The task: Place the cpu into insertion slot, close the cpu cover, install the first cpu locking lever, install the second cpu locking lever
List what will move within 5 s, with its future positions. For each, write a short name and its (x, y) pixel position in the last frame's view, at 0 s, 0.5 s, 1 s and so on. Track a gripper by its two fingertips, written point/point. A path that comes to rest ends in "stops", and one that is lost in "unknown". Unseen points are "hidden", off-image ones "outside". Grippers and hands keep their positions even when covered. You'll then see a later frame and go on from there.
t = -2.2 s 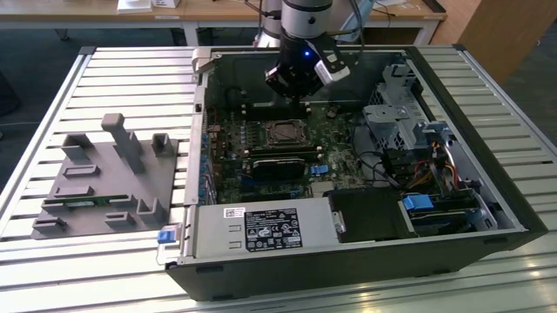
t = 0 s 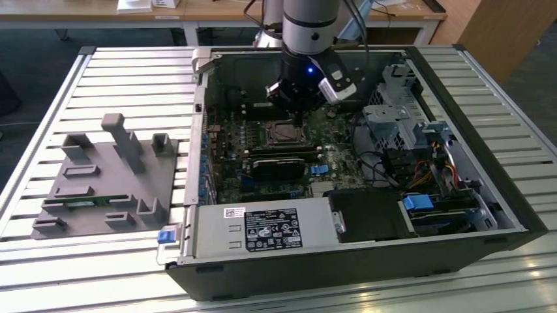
metal cpu locking lever: (304, 134) (303, 134) (302, 135) (299, 136) (295, 137) (293, 138) (291, 139) (288, 141) stops
gripper: (297, 130)/(296, 130) (296, 133)/(296, 133) (296, 137)/(296, 137) (295, 139)/(295, 139) (288, 140)/(288, 140) (284, 141)/(284, 141) (284, 144)/(284, 144) (279, 145)/(279, 145) stops

